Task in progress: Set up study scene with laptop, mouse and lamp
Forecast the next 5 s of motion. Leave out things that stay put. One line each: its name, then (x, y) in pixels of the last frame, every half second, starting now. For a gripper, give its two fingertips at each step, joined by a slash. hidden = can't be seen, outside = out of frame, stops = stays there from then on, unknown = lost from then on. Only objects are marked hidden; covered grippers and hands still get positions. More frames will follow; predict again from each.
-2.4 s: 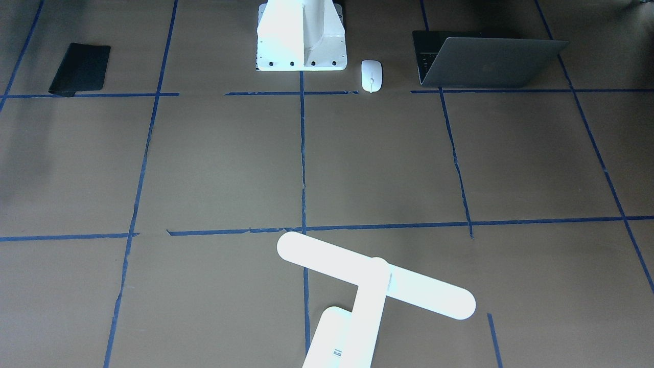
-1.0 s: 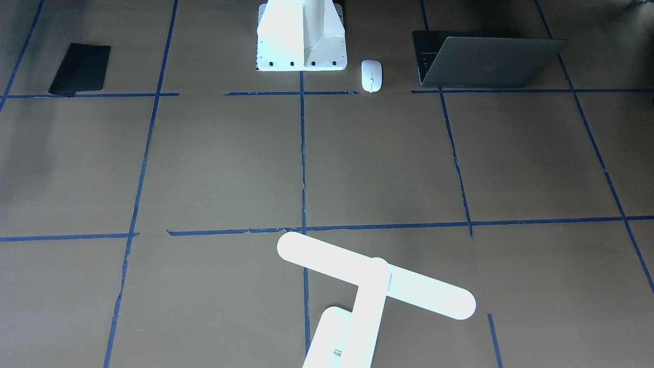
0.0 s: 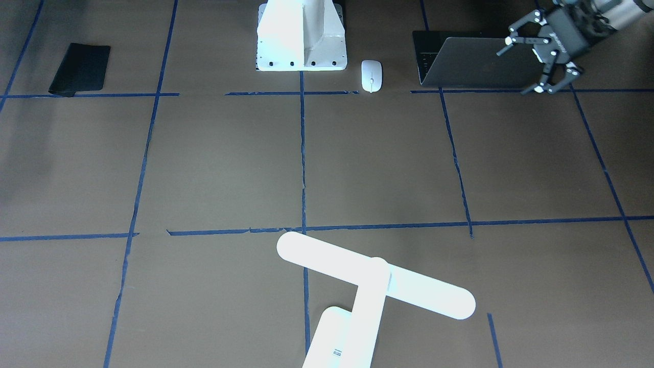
grey laptop: (484, 59) (484, 59) (484, 59) (483, 59) (483, 58) (483, 75) (483, 101) (483, 128) (454, 158) (421, 188) (388, 218)
robot's left gripper: (522, 92)/(498, 57) (494, 74)/(483, 39) (504, 63)/(496, 28) (505, 64)/(497, 31) (498, 59)/(495, 46) (493, 52)/(493, 51) (499, 63)/(499, 61) (503, 112)/(503, 110) (475, 188)/(475, 186) (418, 236)/(417, 234) (412, 260)/(404, 235)

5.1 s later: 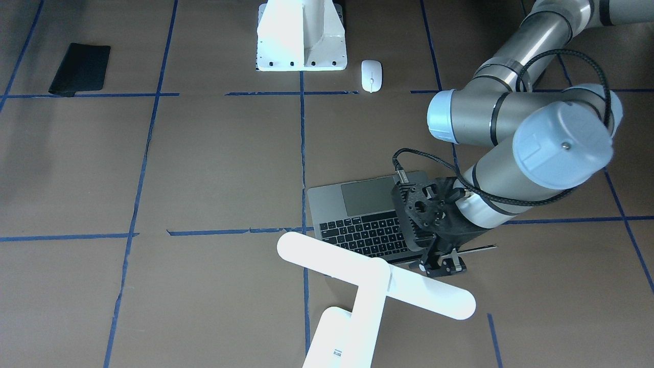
black mouse pad: (81, 68) (81, 68) (81, 68) (81, 68) (81, 68) (81, 68) (81, 68) (81, 68) (81, 68) (84, 70) (102, 75)
robot's left gripper: (416, 262)/(406, 232) (493, 239)/(469, 191) (567, 184)/(529, 150) outside/(631, 123) outside/(648, 110) outside/(648, 109) outside/(647, 108) outside/(646, 106) outside/(646, 105) outside/(646, 104) outside/(648, 100)
robot's right gripper: outside outside outside outside (30, 89)/outside (68, 88)/(36, 90) (63, 79)/(32, 80) (63, 79)/(32, 80) (74, 79)/(45, 79) (72, 81)/(49, 81) (68, 82)/(65, 82)

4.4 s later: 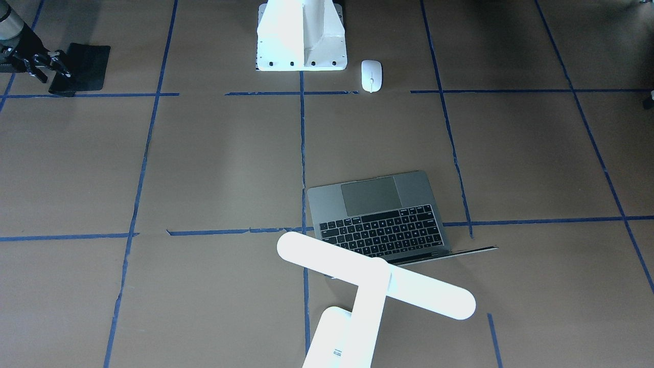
black mouse pad: (81, 68) (98, 74) (116, 80) (133, 86) (198, 134) (243, 175) (276, 210) (293, 237) (290, 238) stops
robot's left gripper: outside/(646, 104) outside/(648, 101) outside/(648, 98) outside/(648, 98) outside/(648, 97) outside/(646, 97) outside/(646, 97) outside/(646, 97) outside/(641, 91) (623, 91)/(583, 78) (533, 73)/(494, 65)
robot's right gripper: (72, 81)/(47, 80) (70, 82)/(59, 82) (85, 78)/(84, 78) (119, 92)/(118, 93) (181, 137)/(180, 137) (258, 211)/(257, 211) (282, 236)/(281, 237) (291, 238)/(270, 240) (254, 240)/(217, 246) (145, 221)/(104, 232) outside

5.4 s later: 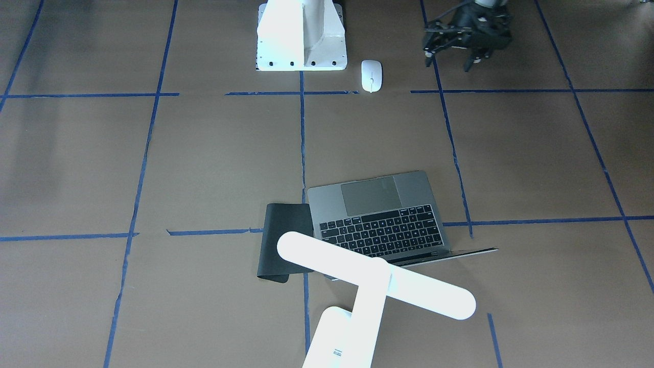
white computer mouse: (372, 76) (372, 76) (372, 76) (370, 76) (363, 82) (353, 91) (343, 99) (310, 158) (292, 196) (289, 216) (286, 237)
robot's left gripper: (464, 71)/(429, 67) (396, 68)/(366, 65) (380, 78)/(351, 76) (382, 79)/(353, 78) (378, 81)/(357, 79) (374, 79)/(354, 77) (354, 100)/(332, 98) (318, 156)/(295, 155) (295, 218)/(269, 218) (299, 236)/(268, 235) (295, 228)/(255, 226)

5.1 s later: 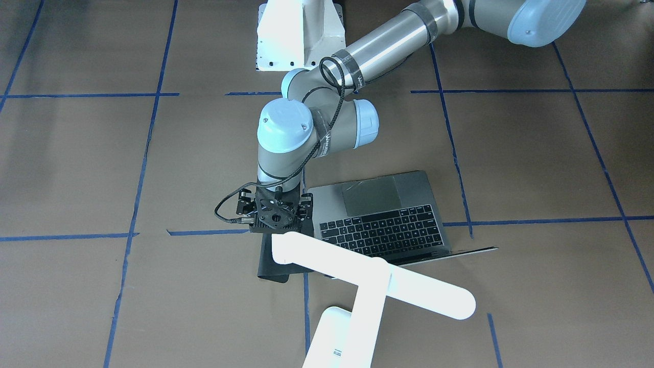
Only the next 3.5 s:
robot's left gripper: (295, 226)/(255, 224) (339, 195)/(300, 191) (427, 155)/(386, 146) (564, 149)/(519, 137) outside/(635, 119) outside outside outside

